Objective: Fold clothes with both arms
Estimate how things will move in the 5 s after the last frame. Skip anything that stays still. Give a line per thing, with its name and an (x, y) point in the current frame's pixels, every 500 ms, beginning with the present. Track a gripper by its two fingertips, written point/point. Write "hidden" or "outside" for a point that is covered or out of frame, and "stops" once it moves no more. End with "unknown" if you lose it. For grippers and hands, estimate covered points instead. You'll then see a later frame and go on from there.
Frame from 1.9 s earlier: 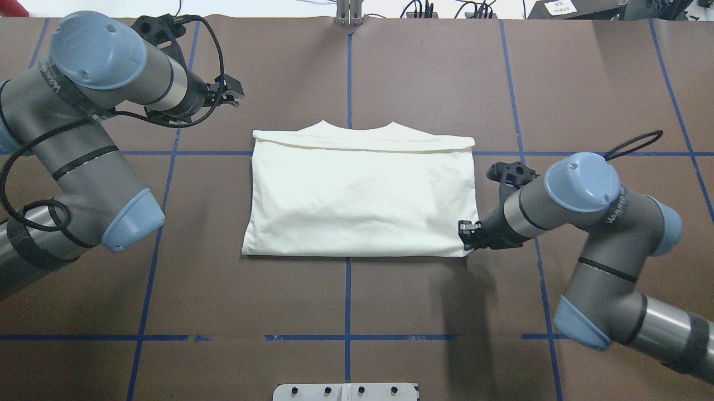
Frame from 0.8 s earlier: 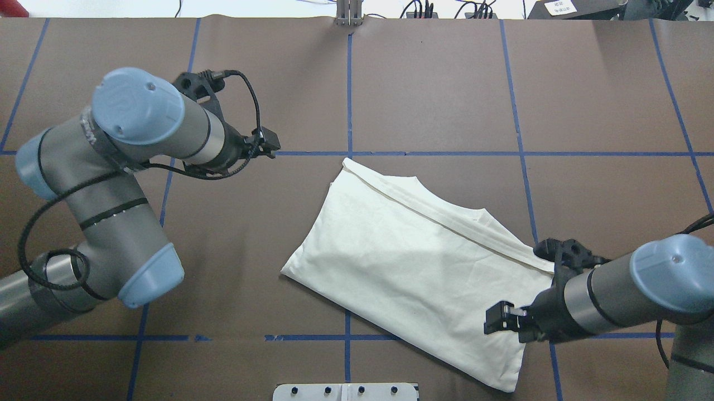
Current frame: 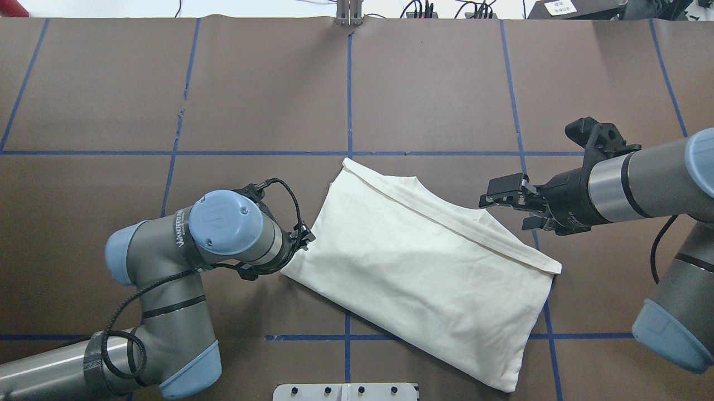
white T-shirt: (425, 271) (425, 271) (425, 271) (425, 271) (427, 271) (383, 249) (347, 213) (334, 198) stops
robot's left gripper: (272, 268)/(304, 247) (272, 266)/(300, 247) (275, 277)/(302, 260) (286, 277)/(299, 270) (292, 266)/(292, 266) (264, 192)/(265, 192) (272, 111)/(272, 110) (278, 84)/(283, 82) (242, 84)/(274, 73) (208, 105)/(250, 94) (197, 129)/(241, 119)
robot's right gripper: (481, 204)/(521, 224) (480, 202)/(520, 222) (481, 202)/(521, 222) (481, 202)/(521, 222) (481, 202)/(520, 222) (482, 202)/(522, 223) (483, 202)/(522, 223) (482, 202)/(521, 222) (460, 207)/(500, 225) (400, 238)/(443, 246) (370, 268)/(412, 272)

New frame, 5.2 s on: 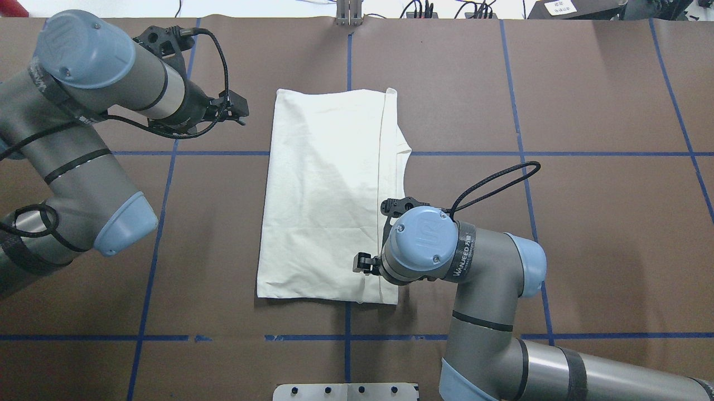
robot's left gripper: (200, 135)/(244, 124) (203, 139)/(247, 129) (204, 141)/(248, 131) (213, 151)/(256, 140) (218, 156)/(261, 145) (236, 200)/(276, 182) (259, 278)/(294, 253) (254, 296)/(285, 272) (256, 301)/(282, 282) (268, 296)/(273, 292) (273, 294)/(275, 294)
robot's right gripper: (371, 278)/(413, 282) (379, 286)/(421, 289) (385, 281)/(428, 284) (405, 265)/(448, 266) (418, 246)/(462, 246) (398, 235)/(444, 236) (382, 227)/(429, 228) (381, 226)/(427, 227) (381, 225)/(427, 227) (381, 224)/(428, 226) (378, 231)/(425, 236)

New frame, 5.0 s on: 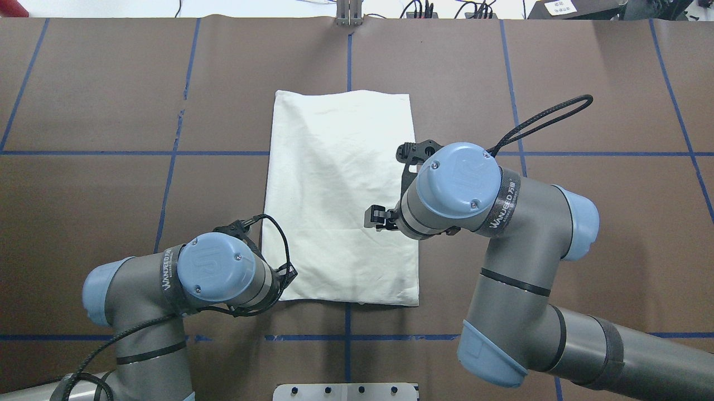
white T-shirt: (340, 199) (341, 200) (343, 202) (343, 202) (343, 202) (343, 202) (343, 202) (343, 202) (343, 203) (344, 217) (347, 240)
robot's left gripper: (273, 294)/(274, 293) (276, 296)/(277, 295) (278, 297)/(279, 296) (280, 298)/(281, 297) (281, 298)/(282, 298) (282, 299)/(283, 298) (281, 299)/(282, 298) (281, 299)/(282, 298) (282, 298)/(283, 298) (286, 306)/(287, 305) (291, 344)/(292, 343)
robot's right gripper: (380, 228)/(426, 232) (365, 265)/(408, 284) (362, 280)/(399, 304) (367, 280)/(404, 305) (373, 279)/(408, 303) (379, 280)/(413, 304) (383, 286)/(405, 301) (386, 287)/(399, 296) (389, 285)/(391, 286) (395, 295)/(396, 296) (404, 338)/(405, 339)

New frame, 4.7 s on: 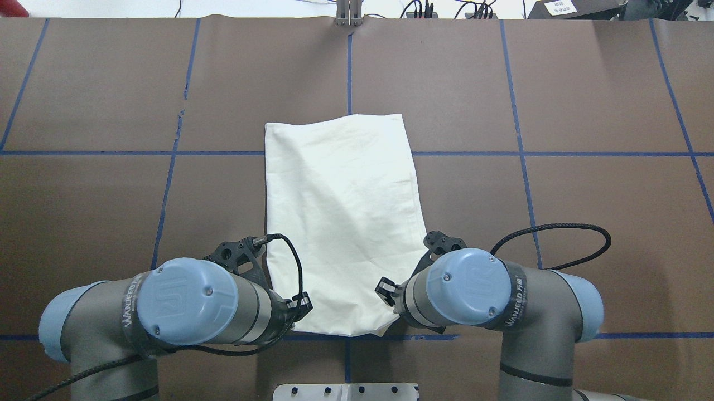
white T-shirt: (345, 227) (348, 247) (348, 234) (348, 208) (346, 187) (344, 167) (341, 159) (343, 156) stops
robot's left gripper: (289, 321)/(290, 321) (290, 346)/(291, 345) (284, 283)/(286, 283) (284, 197)/(285, 197) (280, 166)/(281, 166) (279, 147)/(281, 146) (282, 140)/(283, 139) (242, 113)/(265, 105) (253, 127)/(286, 109) (285, 173)/(315, 150) (303, 210)/(333, 188)
robot's right gripper: (399, 310)/(400, 311) (404, 336)/(406, 337) (399, 265)/(400, 266) (391, 195)/(392, 195) (381, 163)/(382, 163) (381, 137)/(382, 138) (376, 127)/(380, 129) (372, 92)/(402, 107) (379, 74)/(417, 91) (406, 61)/(446, 74) (413, 55)/(454, 69)

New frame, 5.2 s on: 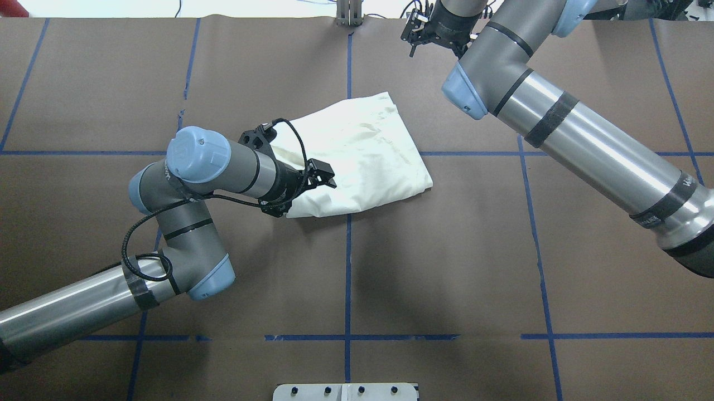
robot's left gripper: (303, 229)/(334, 207) (291, 252)/(324, 229) (206, 158)/(246, 143) (29, 72)/(77, 75) outside outside outside outside outside outside outside
robot's right gripper: (416, 52)/(456, 66) (427, 53)/(467, 66) (508, 74)/(551, 82) (652, 95)/(695, 93) outside outside outside outside outside outside outside

